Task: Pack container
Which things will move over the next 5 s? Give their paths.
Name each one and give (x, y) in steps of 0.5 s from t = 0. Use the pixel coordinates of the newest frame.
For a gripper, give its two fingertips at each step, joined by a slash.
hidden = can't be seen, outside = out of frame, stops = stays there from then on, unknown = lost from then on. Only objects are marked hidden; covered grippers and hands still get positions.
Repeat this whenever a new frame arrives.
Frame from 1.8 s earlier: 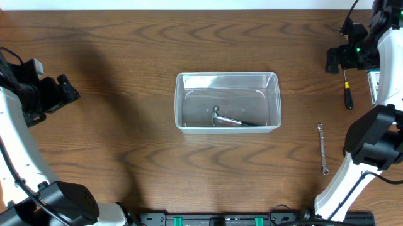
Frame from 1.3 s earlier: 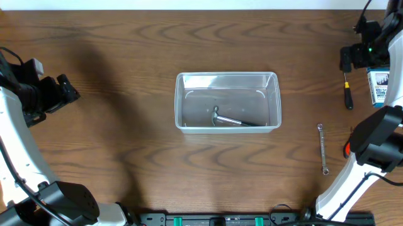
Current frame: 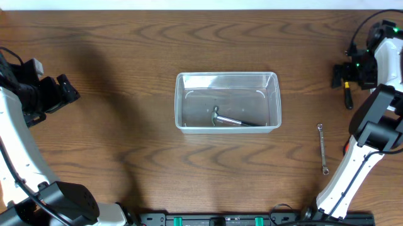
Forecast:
black and yellow screwdriver: (348, 91) (348, 91) (348, 91) (348, 91) (348, 91) (348, 91) (348, 91) (348, 91) (348, 90) (348, 90) (329, 55)
right gripper: (336, 84)/(363, 85) (338, 85)/(365, 86) (338, 87)/(365, 87) (335, 89)/(361, 89) (332, 89)/(357, 88) (335, 89)/(355, 87) (339, 89)/(352, 88) (342, 88)/(351, 87) (344, 87)/(351, 87) (344, 87)/(351, 86) (326, 53)/(332, 51)

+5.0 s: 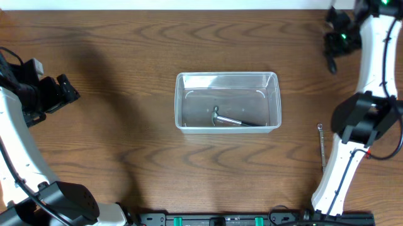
black and yellow screwdriver: (329, 55) (243, 49) (230, 74) (231, 90) (230, 99) (230, 102) (231, 106) (232, 110) stops
right gripper: (326, 53)/(332, 51) (247, 55)/(251, 50) (233, 78)/(236, 73) (233, 93)/(234, 88) (231, 102)/(233, 97) (231, 105)/(233, 100) (231, 109)/(233, 104) (232, 113)/(233, 107) (229, 106)/(231, 98) (256, 74)/(260, 67) (318, 49)/(327, 44)

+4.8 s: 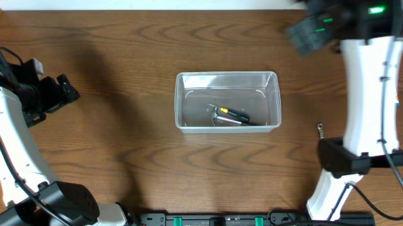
right gripper: (297, 49)/(305, 43) (349, 49)/(360, 45) (390, 48)/(402, 46) (374, 60)/(402, 61) (380, 72)/(402, 72) (383, 77)/(402, 76) (379, 81)/(402, 80) (376, 86)/(402, 85) (373, 88)/(401, 87) (371, 91)/(400, 89) (370, 92)/(399, 90)

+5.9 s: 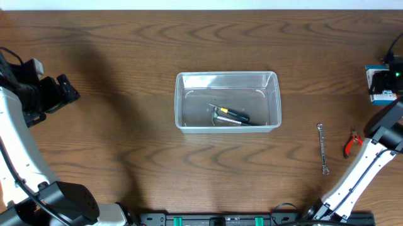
blue and white box: (381, 85) (373, 73) (372, 42) (308, 26) (230, 55) (217, 89) (220, 105) (217, 105) (216, 105) stops
right gripper: (371, 90)/(397, 89) (363, 80)/(388, 78) (363, 53)/(389, 49) (307, 44)/(327, 32) (239, 73)/(251, 54) (226, 102)/(232, 84) (227, 117)/(232, 99) (224, 116)/(230, 99) stops

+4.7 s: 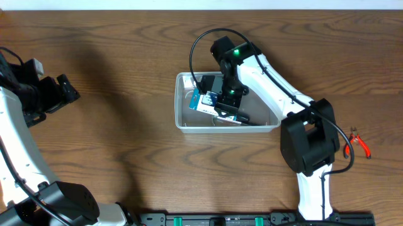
right gripper: (222, 116)/(228, 98) (221, 117)/(227, 98) (219, 118)/(226, 98) (253, 102)/(268, 88) (293, 88)/(317, 80) (305, 102)/(332, 97) (311, 122)/(338, 121) (311, 131)/(338, 131) (307, 141)/(335, 141) (312, 146)/(340, 145) (311, 141)/(339, 140)

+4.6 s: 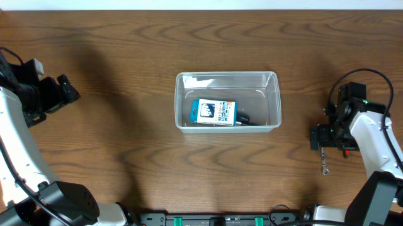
silver wrench: (322, 149) (322, 149) (322, 149) (322, 149) (322, 149) (322, 149) (325, 149) (322, 144) (307, 87) (265, 64) (239, 87)
right gripper: (314, 146)/(341, 146) (310, 139)/(338, 139) (309, 142)/(337, 141) (312, 143)/(333, 142) (317, 143)/(328, 142) (319, 143)/(326, 142) (321, 143)/(327, 142) (319, 137)/(325, 136) (304, 85)/(310, 83) (261, 68)/(266, 63) (235, 90)/(237, 85)

